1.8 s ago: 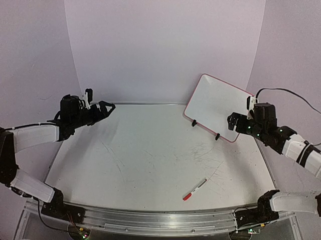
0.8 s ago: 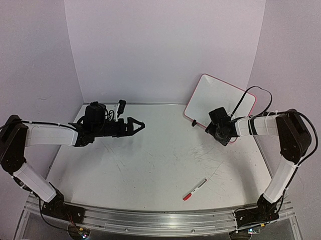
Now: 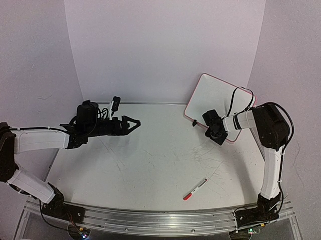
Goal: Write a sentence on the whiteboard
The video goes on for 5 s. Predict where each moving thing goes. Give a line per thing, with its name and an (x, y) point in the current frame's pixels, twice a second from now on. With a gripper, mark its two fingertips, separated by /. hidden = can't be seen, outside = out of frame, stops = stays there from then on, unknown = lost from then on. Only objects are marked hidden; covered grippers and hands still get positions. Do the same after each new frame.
red-framed whiteboard: (220, 108) (215, 107) (201, 111) (172, 122) (164, 126) (164, 128) (165, 128) stops
red marker cap: (187, 196) (187, 196) (187, 196) (187, 196) (187, 196) (187, 196) (187, 196) (187, 196) (186, 201) stops
robot's left gripper: (129, 125)/(140, 124) (129, 126)/(140, 125) (129, 128)/(141, 127) (124, 128)/(137, 125) (120, 131)/(134, 127) (119, 130)/(133, 126) (119, 127)/(133, 124) (120, 126)/(133, 123) (122, 126)/(134, 122) (120, 125)/(133, 122) (122, 128)/(134, 125)
robot's right gripper: (213, 135)/(221, 139) (216, 137)/(218, 138) (207, 139)/(209, 140) (188, 151)/(190, 151) (183, 155)/(185, 155) (181, 160)/(183, 160) (184, 159)/(187, 159) (183, 156)/(200, 155) (184, 179)/(199, 186) (188, 175)/(204, 184) (193, 188)/(203, 195)

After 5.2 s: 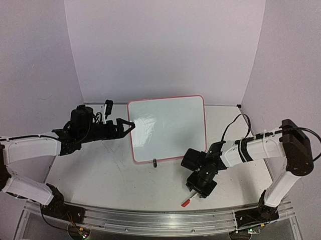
white marker pen: (197, 193) (194, 191) (193, 162) (180, 145) (173, 137) (169, 134) (167, 136) (161, 132) (160, 128) stops
red marker cap: (186, 203) (186, 202) (187, 177) (176, 162) (167, 154) (163, 152) (162, 153) (154, 148) (151, 141) stops
robot's left gripper: (122, 129)/(134, 126) (125, 132)/(137, 129) (138, 142)/(151, 143) (151, 146)/(161, 147) (159, 148)/(165, 151) (164, 154)/(167, 156) (165, 154)/(166, 155) (155, 147)/(157, 149) (153, 140)/(154, 142) (152, 141)/(153, 144) (152, 143)/(153, 145)
robot's right gripper: (191, 190)/(200, 197) (193, 194)/(194, 195) (193, 168)/(194, 169) (178, 145)/(179, 145) (168, 135)/(169, 135) (167, 136)/(168, 136) (166, 137)/(168, 137) (169, 132)/(186, 123) (158, 136)/(168, 130) (154, 137)/(161, 133) (151, 139)/(157, 136)

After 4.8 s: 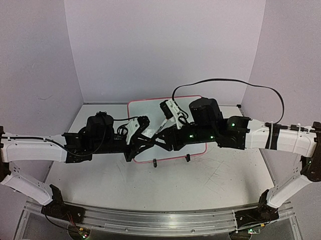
white marker pen: (160, 129) (160, 129) (160, 130) (185, 115) (211, 101) (214, 104) (210, 111) (210, 111) (216, 108) (218, 108) (210, 111)
red marker cap: (149, 142) (149, 142) (149, 143) (145, 145) (140, 147) hidden hidden hidden hidden (103, 161) (103, 161)
robot's left gripper: (152, 142)/(153, 144) (152, 142)/(153, 144) (151, 143)/(152, 145) (151, 142)/(153, 145) (145, 148)/(147, 150) (103, 148)/(105, 148) (101, 163)/(105, 163) (101, 159)/(112, 160) (139, 168)/(155, 170) (155, 168)/(169, 170) (156, 165)/(172, 170)
robot's right gripper: (152, 140)/(158, 137) (151, 138)/(155, 136) (152, 138)/(153, 137) (154, 136)/(155, 136) (201, 103)/(202, 103) (207, 105)/(209, 105) (203, 113)/(204, 112) (202, 114)/(203, 113) (209, 109)/(210, 109) (212, 109)/(213, 109) (207, 113)/(208, 113)

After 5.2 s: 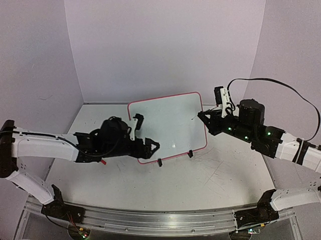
white marker pen: (206, 112) (193, 105) (184, 103) (182, 102) (182, 102) (174, 102) (157, 101) (146, 105) (141, 105) stops
robot's left gripper: (142, 143)/(158, 146) (108, 127)/(118, 124) (125, 123)/(128, 123) (130, 125)/(133, 124) (133, 124)/(135, 123) stops
robot's right gripper: (199, 114)/(200, 114) (187, 108)/(188, 107) (175, 106)/(177, 105) (176, 105)/(177, 104) (176, 104)/(177, 104) (173, 102)/(175, 102) (153, 104)/(154, 103) (139, 110)/(141, 109) (136, 108)/(137, 107) stops

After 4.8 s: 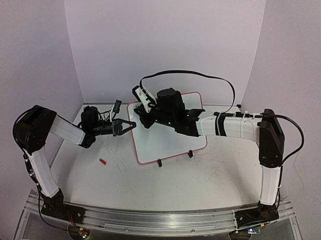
white marker pen: (139, 106) (140, 104) (140, 104) (140, 104) (140, 104) (140, 106) (140, 110) (141, 112) (142, 111) (142, 107) (142, 106)
robot's right gripper: (135, 110)/(137, 109) (136, 108)/(137, 107) (136, 107)/(138, 106) (137, 107)/(138, 106) (137, 107)/(138, 106) (137, 109)/(138, 108) (137, 114)/(138, 113) (136, 115)/(138, 114) (137, 118)/(139, 117) (138, 110)/(140, 109) (137, 109)/(139, 108)

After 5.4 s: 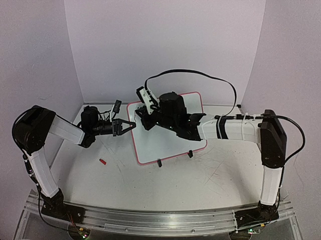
white marker pen: (141, 107) (141, 109) (142, 107) (145, 106) (149, 105) (149, 102) (147, 102) (146, 103) (146, 104) (145, 108) (144, 113)
robot's right gripper: (137, 111)/(139, 110) (138, 111)/(139, 110) (140, 110)/(141, 109) (142, 111)/(143, 110) (144, 107)/(145, 106) (143, 106)/(145, 105) (142, 105)/(143, 104) (141, 106)/(143, 105) (142, 106)/(143, 105) (141, 111)/(143, 110) (141, 118)/(142, 117)

